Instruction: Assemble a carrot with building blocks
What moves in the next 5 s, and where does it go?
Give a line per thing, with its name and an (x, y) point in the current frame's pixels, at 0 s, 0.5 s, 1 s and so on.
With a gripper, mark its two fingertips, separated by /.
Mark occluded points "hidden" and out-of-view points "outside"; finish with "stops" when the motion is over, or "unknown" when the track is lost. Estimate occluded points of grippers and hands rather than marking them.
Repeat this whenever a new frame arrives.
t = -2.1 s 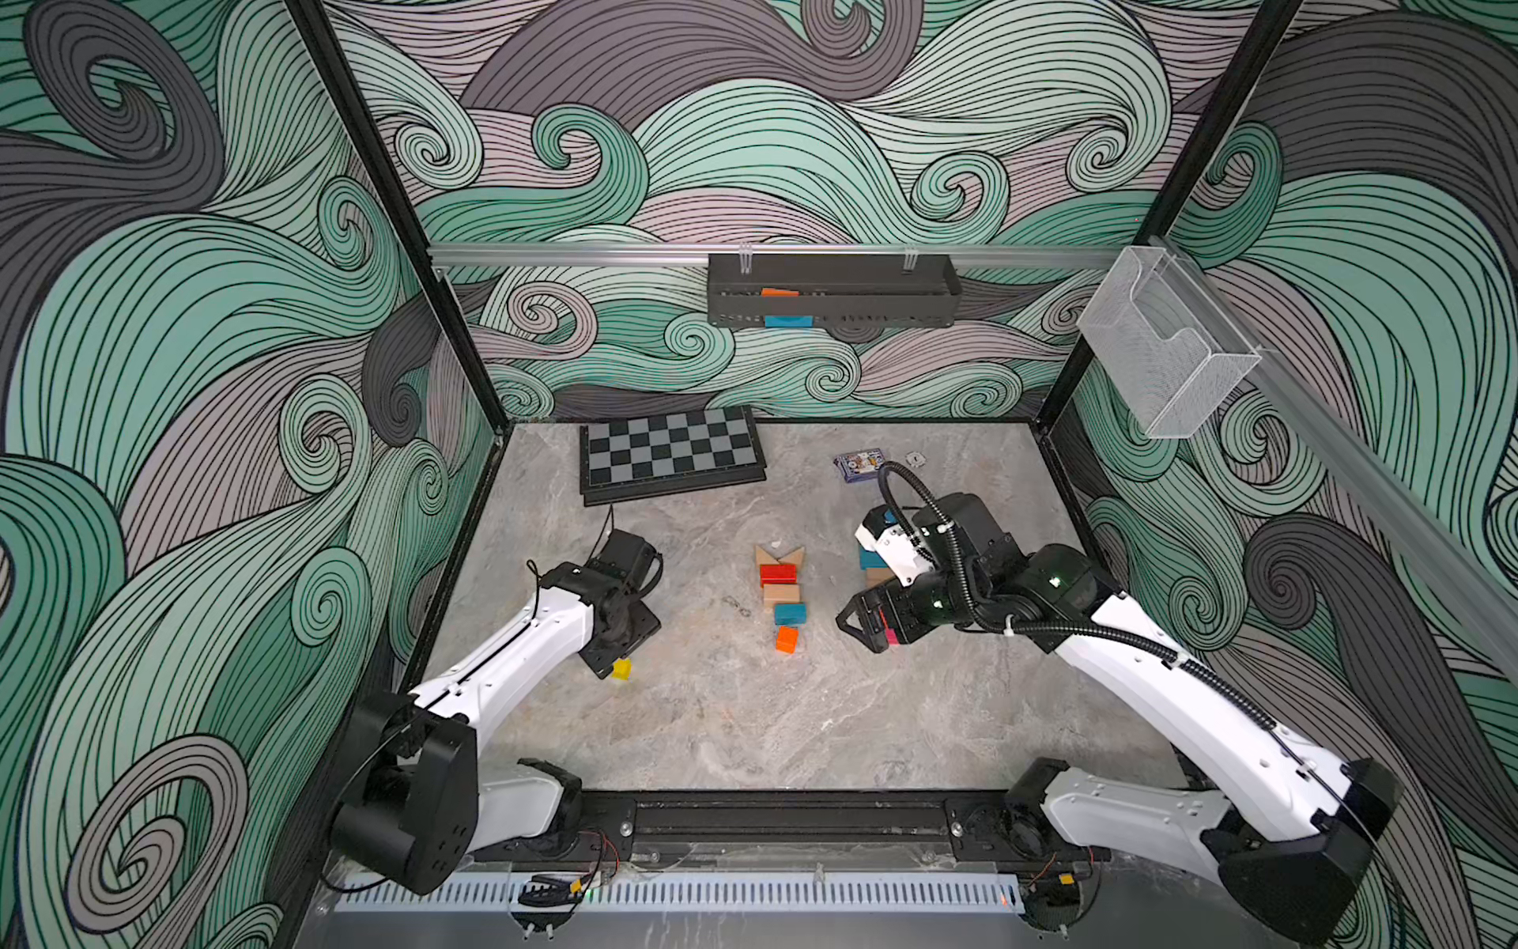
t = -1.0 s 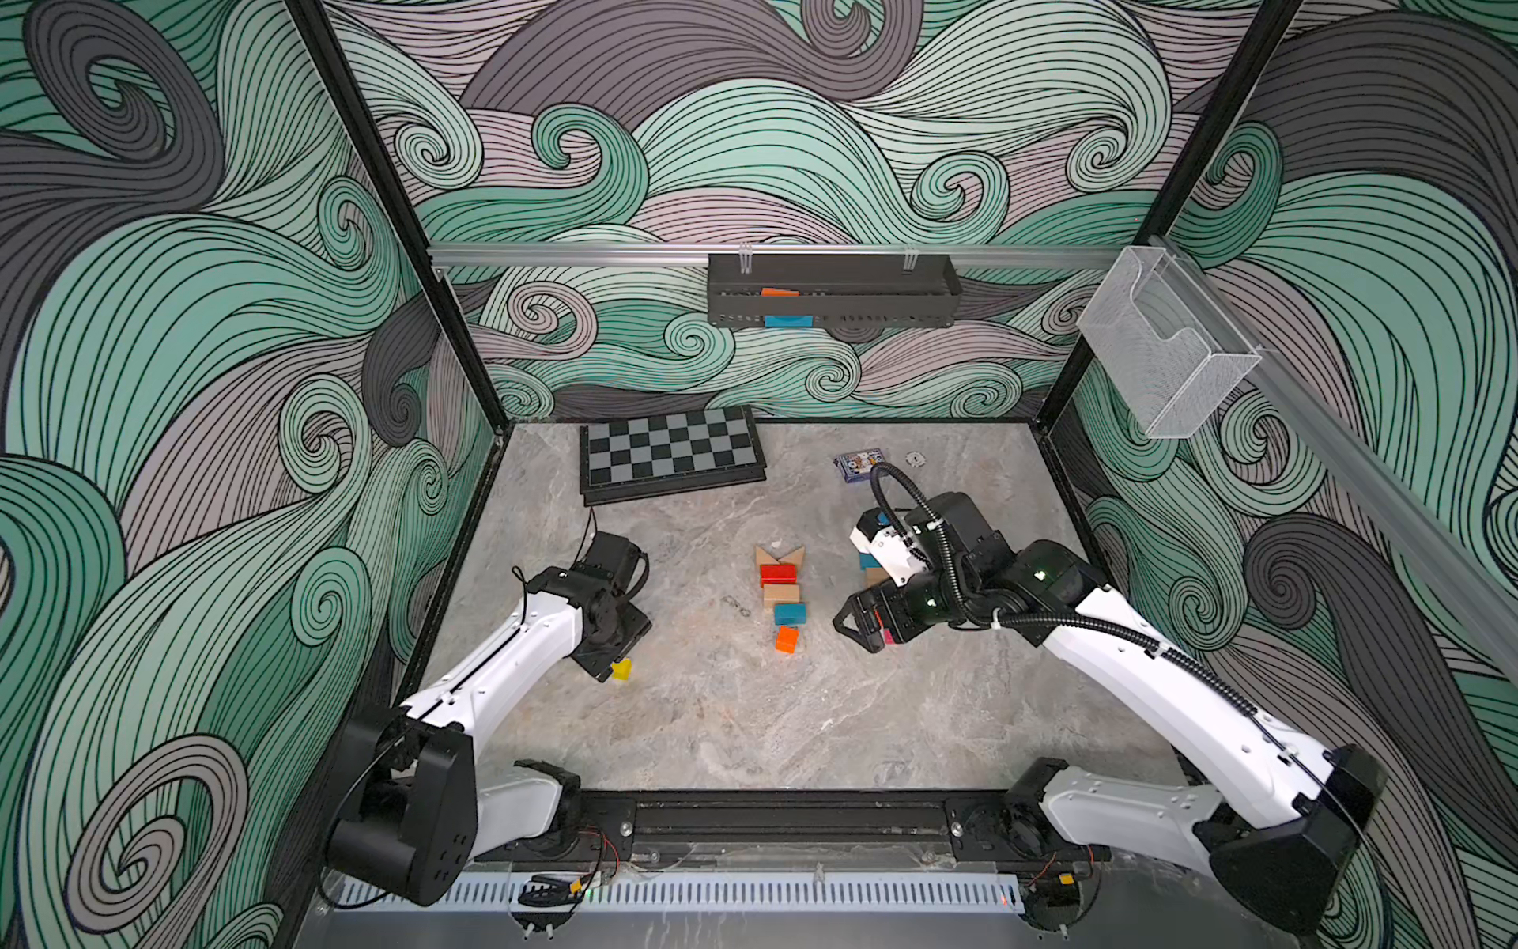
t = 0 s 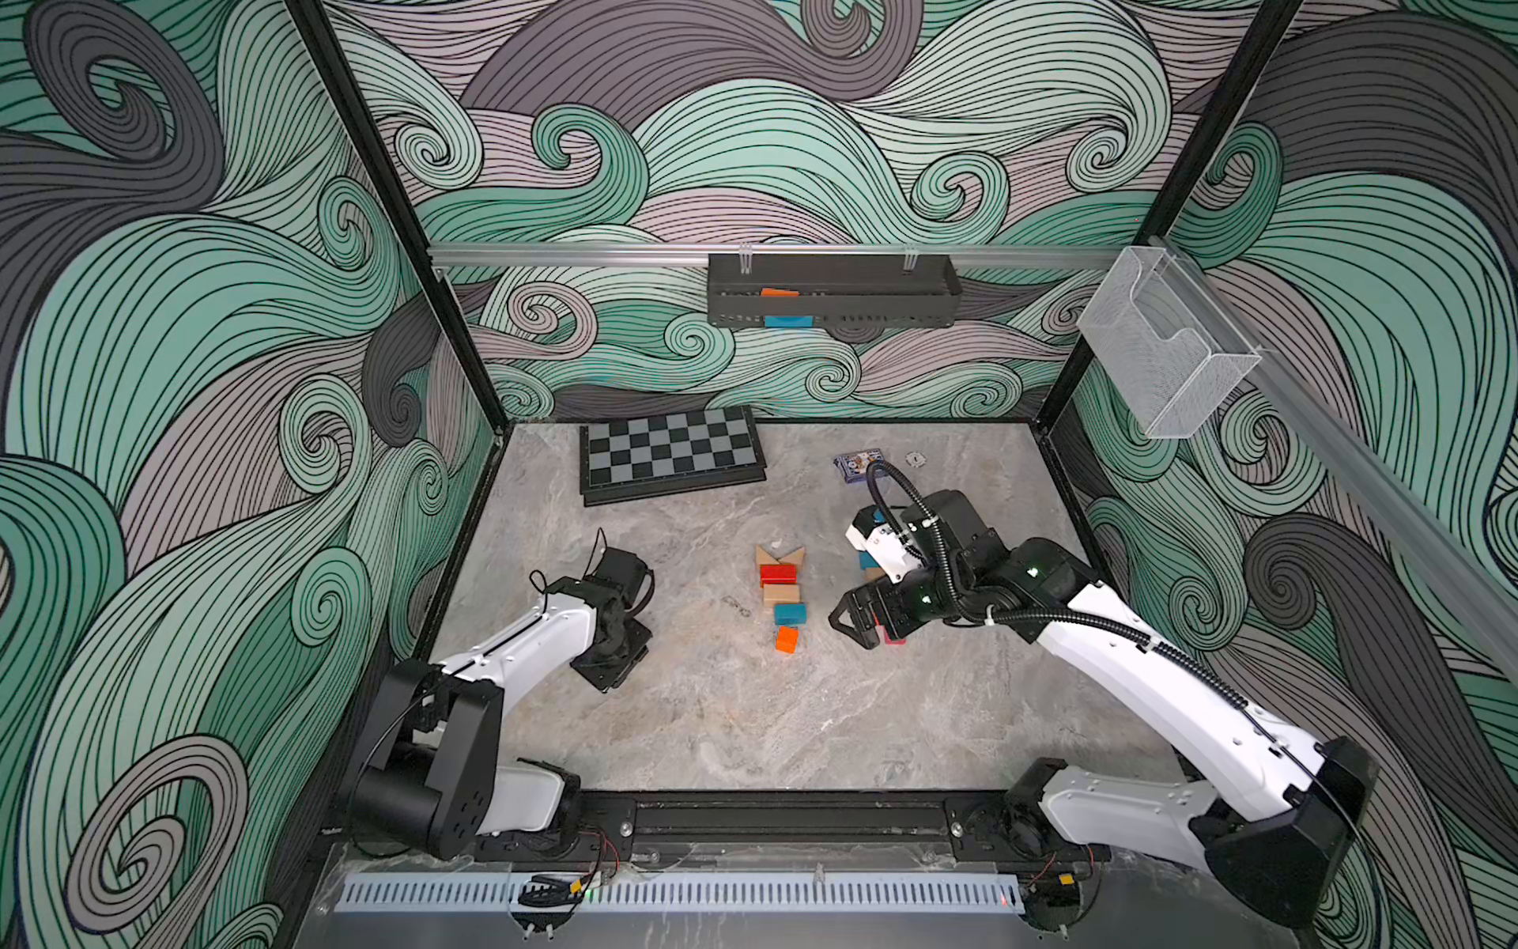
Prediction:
robot's left gripper: (621, 676)/(632, 663) (727, 639)/(743, 635) (784, 660)/(800, 663) (784, 653)/(799, 658) (784, 646)/(799, 650) (775, 645)/(805, 653) (765, 620)/(808, 628) (710, 581)/(744, 573) (720, 596)/(751, 588) stops
robot's right gripper: (832, 622)/(879, 596) (834, 616)/(883, 594) (839, 609)/(889, 591) (839, 608)/(890, 590) (840, 606)/(890, 588) (839, 606)/(890, 588) (839, 588)/(889, 571) (824, 587)/(852, 581) (820, 603)/(839, 601) (813, 612)/(832, 610) (805, 610)/(823, 609)

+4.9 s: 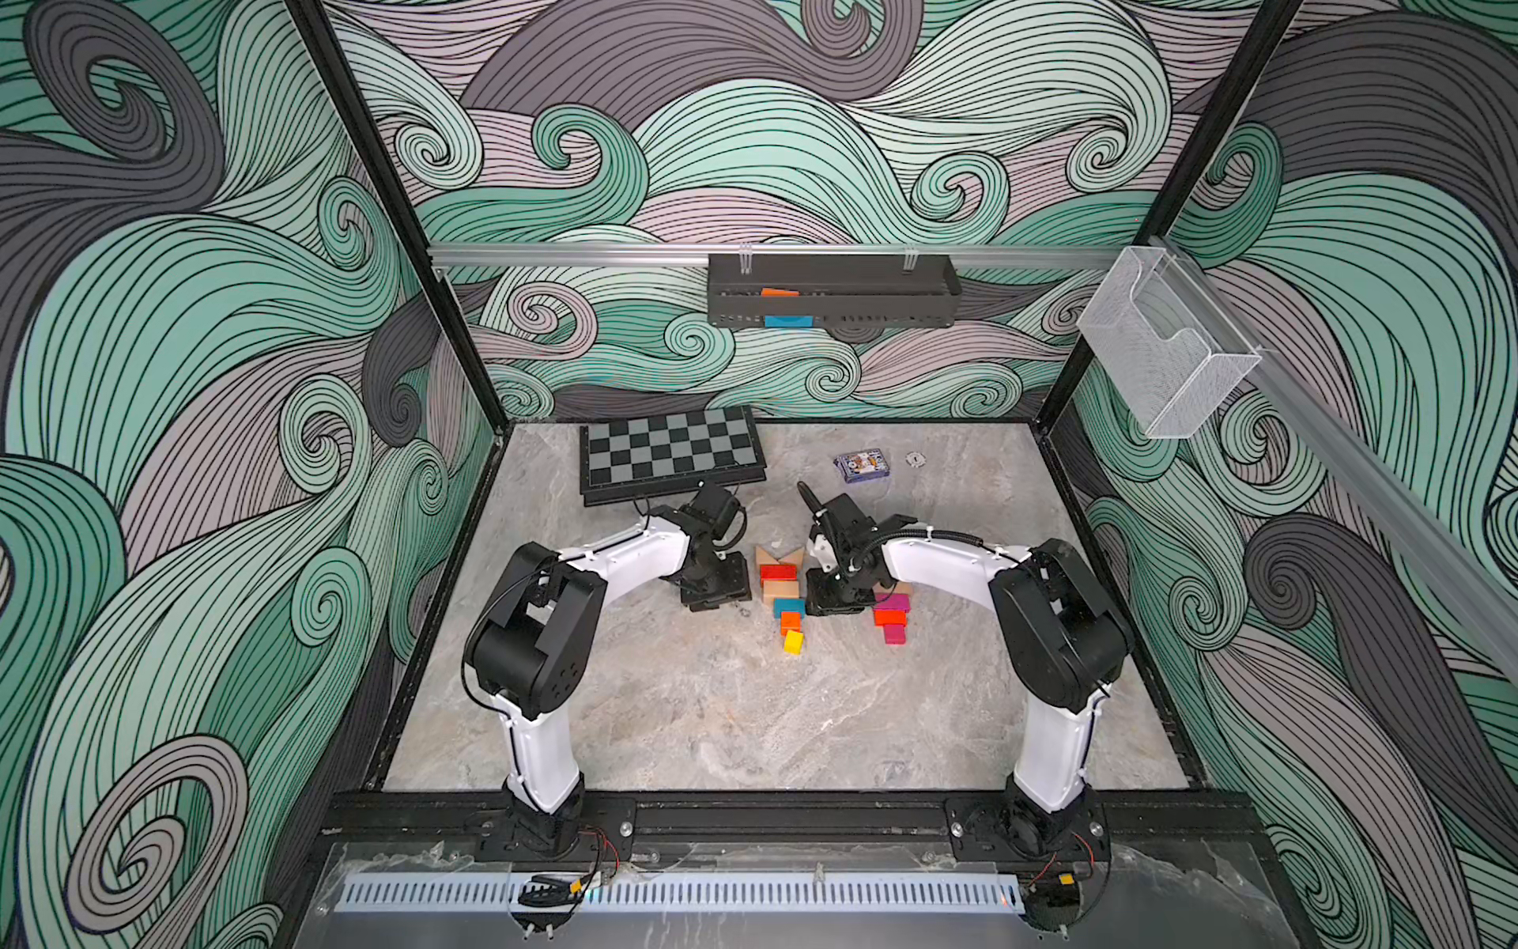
robot's right gripper: (807, 611)/(825, 610) (802, 609)/(820, 609) (802, 607)/(820, 606) (809, 605)/(829, 603) (803, 622)/(823, 619) (800, 625)/(821, 622) (797, 628)/(817, 625) (799, 622)/(820, 620) (814, 637)/(836, 634) (806, 648)/(827, 644) (799, 645)/(821, 641)

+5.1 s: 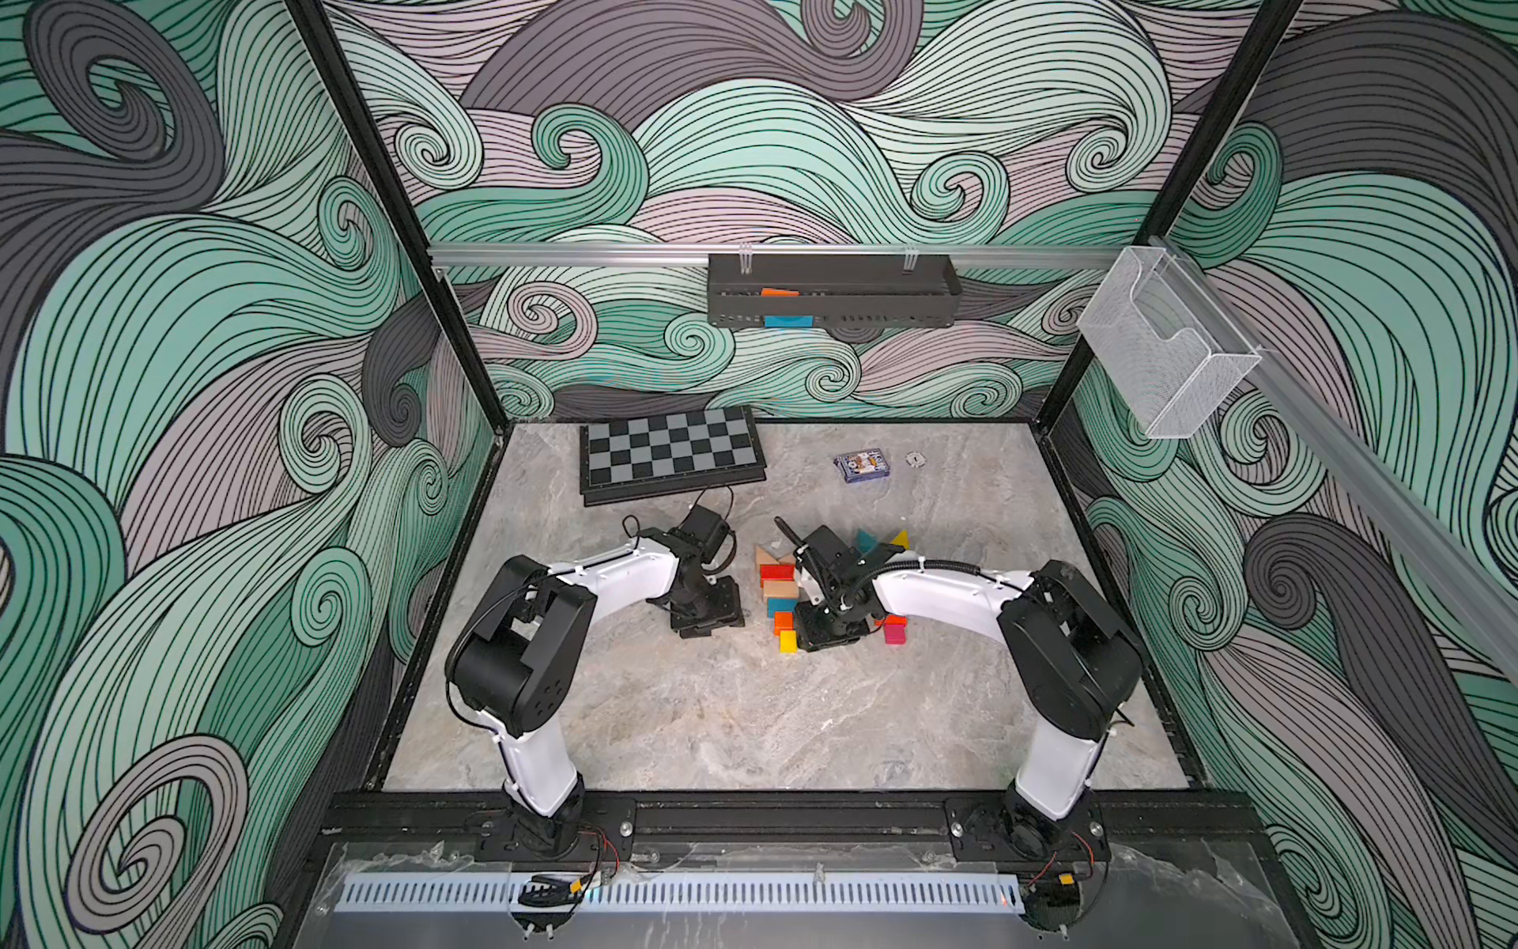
robot's left gripper: (711, 633)/(743, 624) (711, 633)/(743, 624) (711, 633)/(743, 624) (711, 633)/(743, 624) (711, 632)/(743, 624) (719, 562)/(755, 552) (707, 560)/(744, 549) stops
robot's right gripper: (798, 645)/(820, 641) (797, 645)/(818, 641) (797, 645)/(818, 641) (795, 646)/(816, 641) (796, 640)/(819, 635) (793, 555)/(824, 551) (787, 542)/(818, 536) stops

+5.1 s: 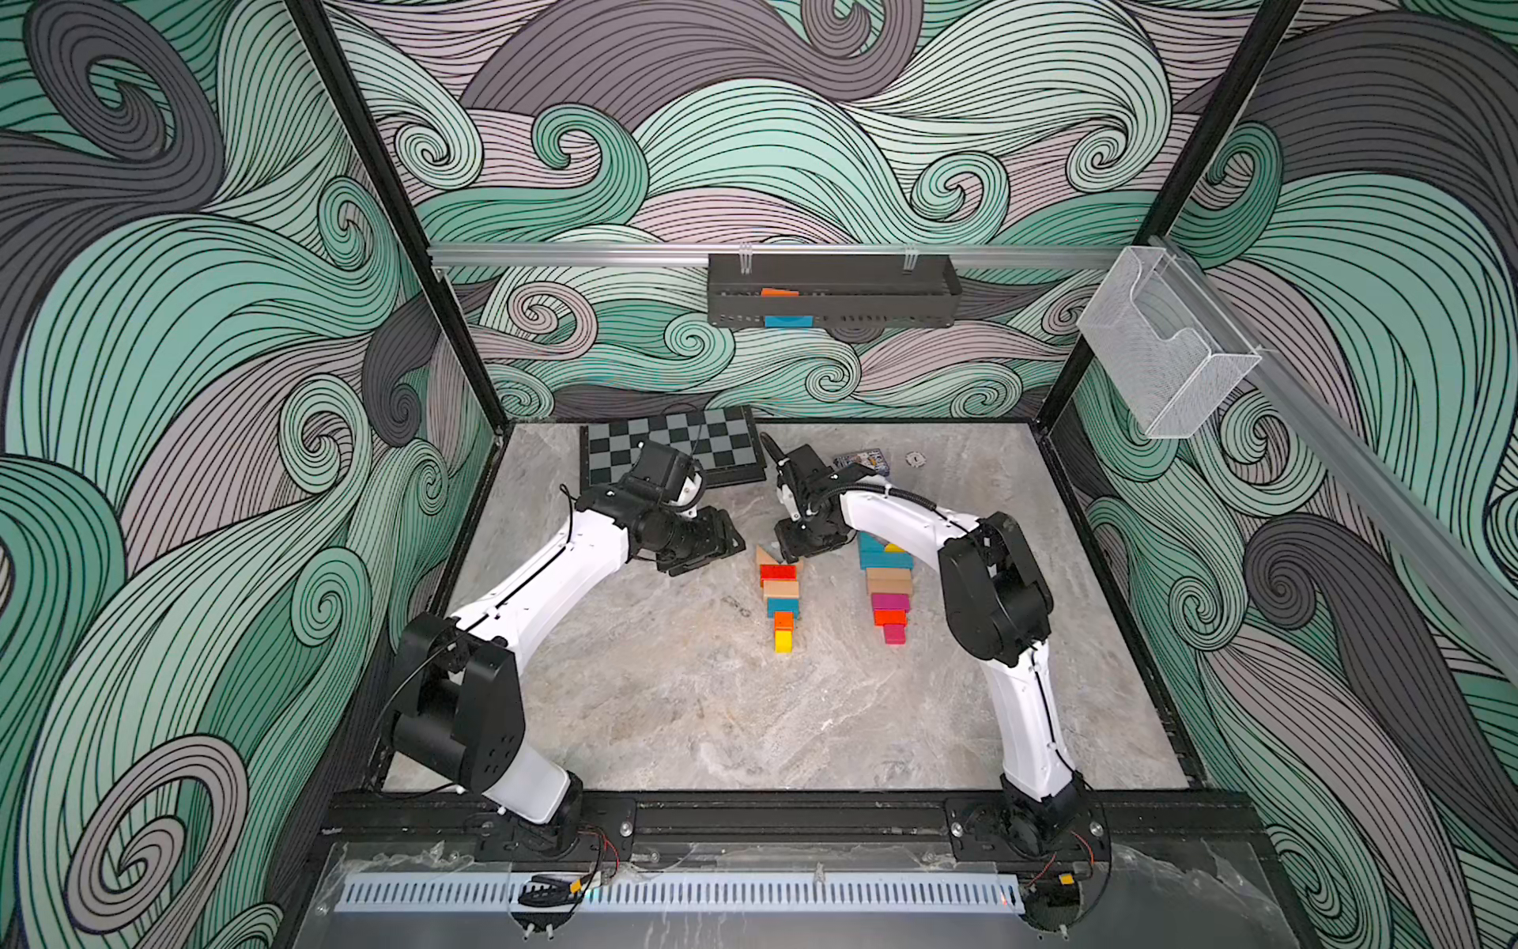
robot's left gripper: (709, 559)/(743, 546) (709, 567)/(744, 553) (712, 596)/(739, 584) (717, 596)/(746, 585) (723, 589)/(753, 578) (732, 586)/(762, 577) (729, 585)/(760, 576) (717, 598)/(750, 588) stops
robot's right gripper: (784, 554)/(813, 546) (781, 551)/(816, 540) (809, 571)/(840, 562) (810, 589)/(841, 582) (810, 588)/(841, 581) (810, 589)/(841, 581) (810, 589)/(841, 582) (811, 603)/(841, 596) stops

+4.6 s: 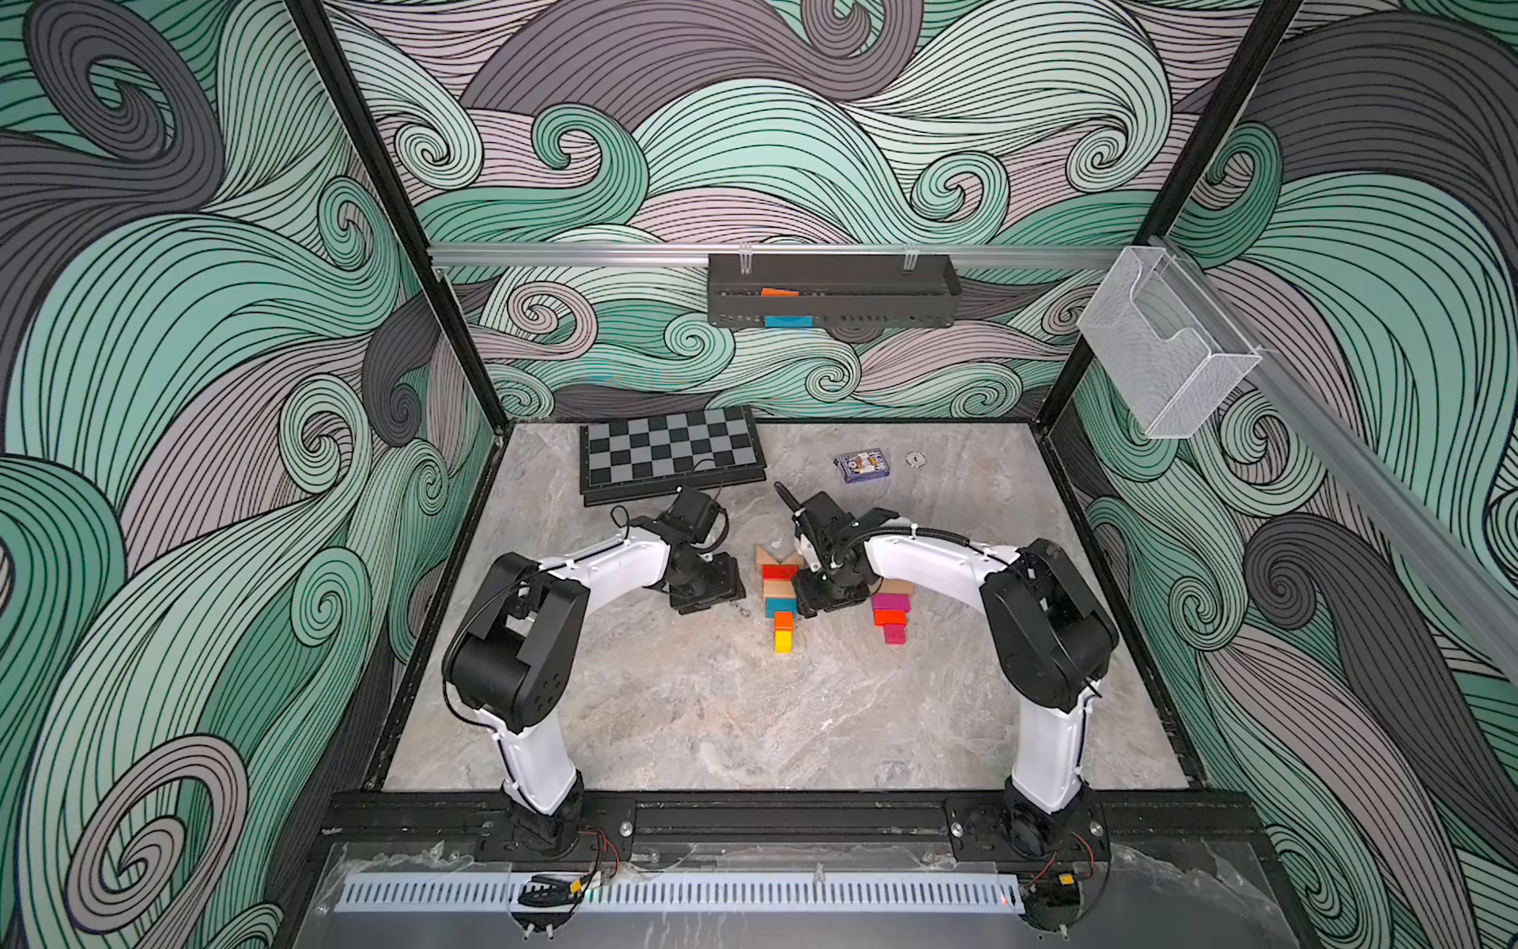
robot's left gripper: (712, 605)/(745, 596) (709, 599)/(744, 589) (701, 600)/(739, 589) (696, 600)/(736, 589) (695, 600)/(735, 589) (694, 600)/(734, 588) (694, 600)/(734, 588) (694, 600)/(734, 588) (694, 600)/(735, 588) (689, 597)/(734, 585) (634, 544)/(694, 531)
robot's right gripper: (800, 610)/(830, 602) (800, 613)/(836, 602) (793, 667)/(833, 648) (787, 663)/(827, 644) (788, 661)/(827, 642) (788, 659)/(827, 640) (788, 658)/(827, 639) (787, 655)/(826, 636) (786, 656)/(826, 636) (780, 651)/(829, 625) (816, 584)/(872, 564)

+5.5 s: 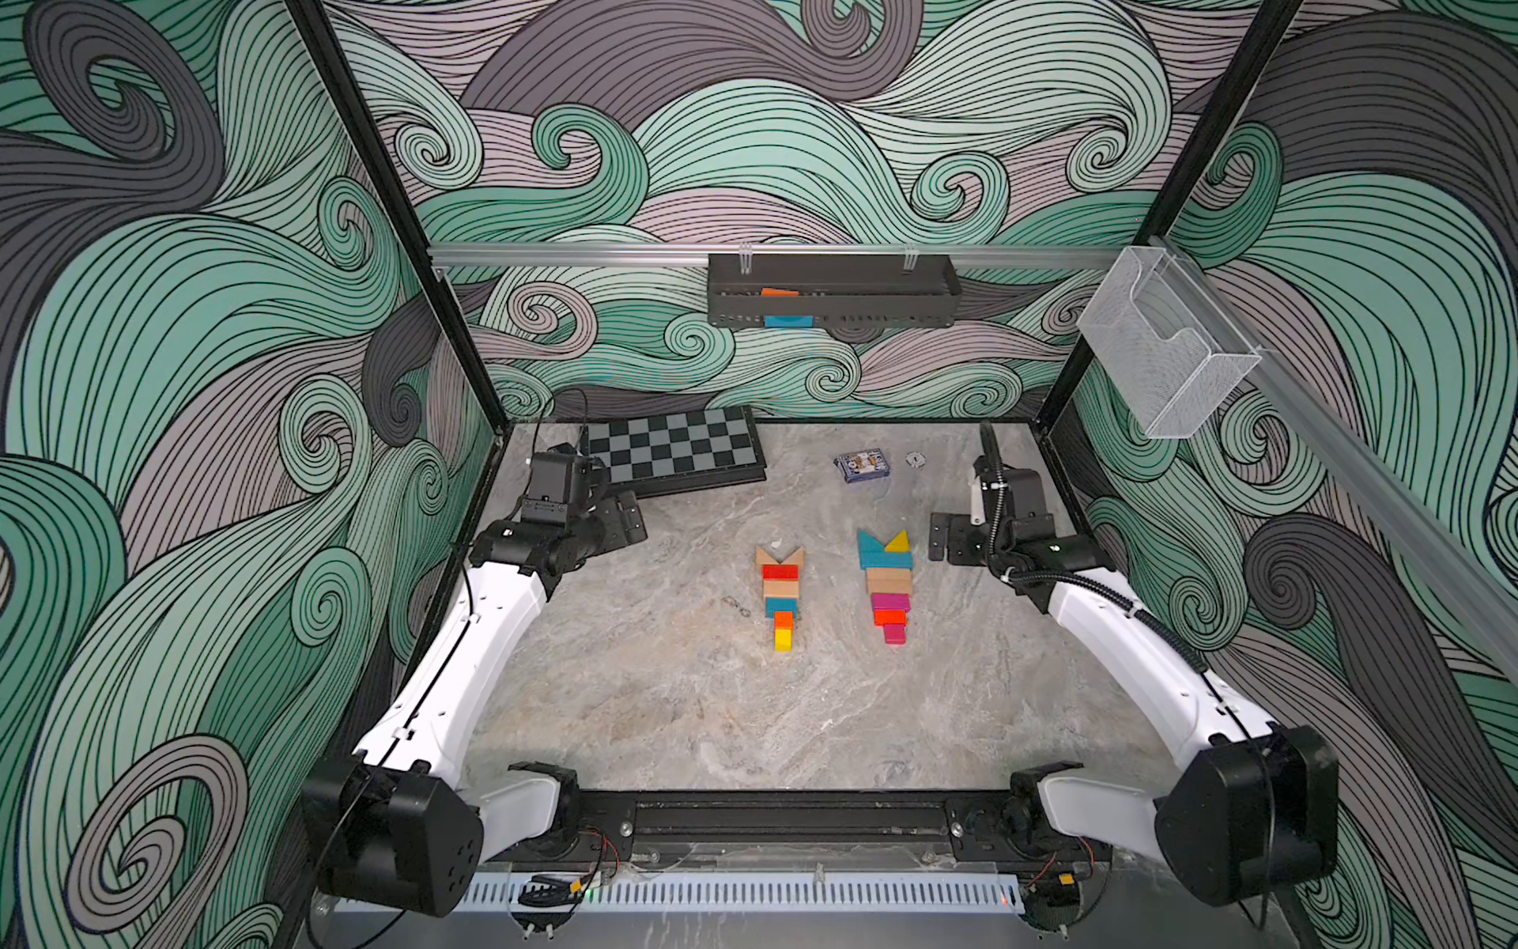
robot's left gripper: (578, 533)/(639, 514) (559, 549)/(620, 533) (551, 556)/(609, 541) (539, 546)/(595, 528) (539, 558)/(595, 541) (523, 557)/(577, 537) (544, 557)/(598, 545) stops
robot's right gripper: (929, 530)/(991, 532) (957, 548)/(1015, 558) (952, 535)/(1008, 544) (935, 543)/(991, 545) stops

